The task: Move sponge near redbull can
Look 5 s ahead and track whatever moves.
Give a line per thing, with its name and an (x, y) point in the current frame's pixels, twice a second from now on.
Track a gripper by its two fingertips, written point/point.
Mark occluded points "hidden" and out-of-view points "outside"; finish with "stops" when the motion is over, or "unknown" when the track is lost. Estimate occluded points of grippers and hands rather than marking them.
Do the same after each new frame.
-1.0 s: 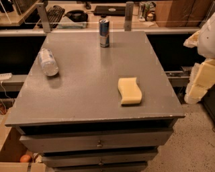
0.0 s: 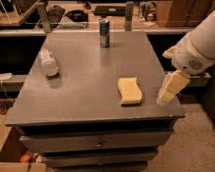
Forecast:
yellow sponge: (130, 91) (130, 91) (130, 91) (130, 89) (130, 85) (130, 76) (130, 77) (130, 73) (129, 62) (126, 52) (124, 47)
robot gripper: (160, 103)/(164, 55) (144, 107)/(151, 65) (135, 110)/(143, 71) (131, 104)/(137, 75) (131, 97)/(136, 76) (133, 89)/(137, 68) (133, 90)/(137, 68) (132, 85)/(136, 65) (130, 73)/(135, 55) (127, 63)/(132, 46) (124, 57)/(130, 42)

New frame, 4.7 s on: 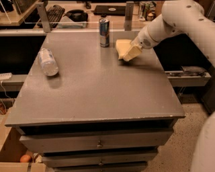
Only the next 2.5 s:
yellow sponge: (125, 49) (123, 46) (122, 43) (121, 42) (120, 43) (119, 44)
robot gripper: (126, 59)/(131, 44) (124, 56)/(130, 41) (122, 52)/(128, 38) (120, 50)/(127, 36) (119, 52)/(127, 32) (118, 53)/(127, 30)

